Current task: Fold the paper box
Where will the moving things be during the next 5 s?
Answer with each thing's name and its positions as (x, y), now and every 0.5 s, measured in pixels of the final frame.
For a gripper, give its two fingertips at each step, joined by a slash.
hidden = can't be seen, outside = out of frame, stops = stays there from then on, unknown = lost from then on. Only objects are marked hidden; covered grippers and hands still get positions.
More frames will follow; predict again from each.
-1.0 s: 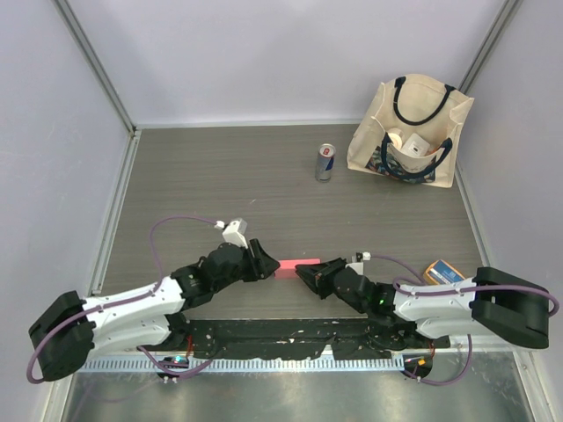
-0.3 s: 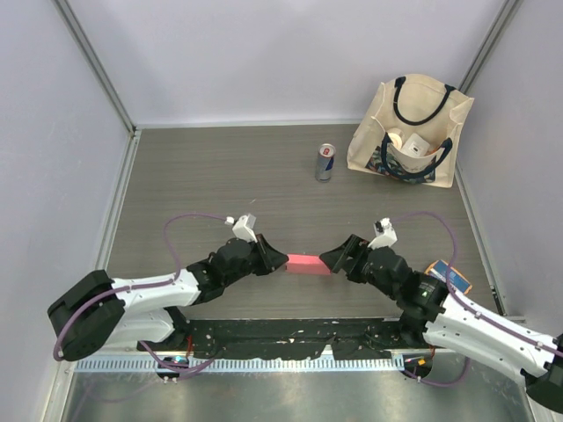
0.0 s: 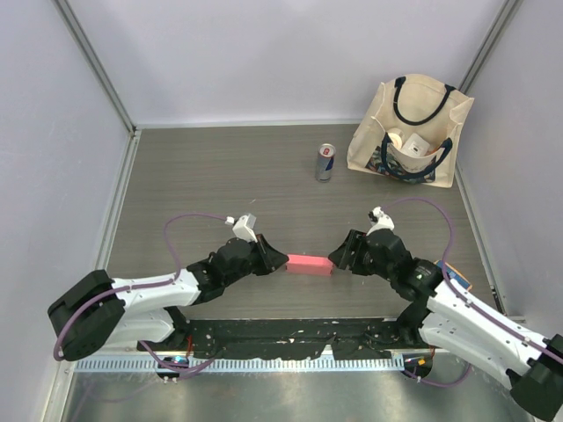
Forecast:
pink paper box: (309, 265) (304, 266) (299, 268) (290, 268) (281, 266) (284, 266) (302, 257) (348, 237) (391, 232) (399, 236) (403, 237)
robot's left gripper: (285, 258)/(286, 257) (286, 257)/(287, 257) (283, 259)/(284, 258) (259, 273)/(260, 273) (243, 278)/(258, 274) (247, 268)/(268, 261) (277, 259)/(289, 255) (333, 226)/(344, 223) (378, 234)/(386, 232) (373, 244)/(390, 241) (316, 228)/(337, 227)
robot's right gripper: (330, 257)/(345, 260) (327, 266)/(338, 267) (325, 270)/(331, 271) (308, 284)/(312, 283) (301, 275)/(310, 273) (305, 263)/(318, 263) (306, 261)/(317, 263) (360, 234)/(372, 241) (409, 226)/(422, 238) (421, 219)/(440, 236) (380, 205)/(404, 216)

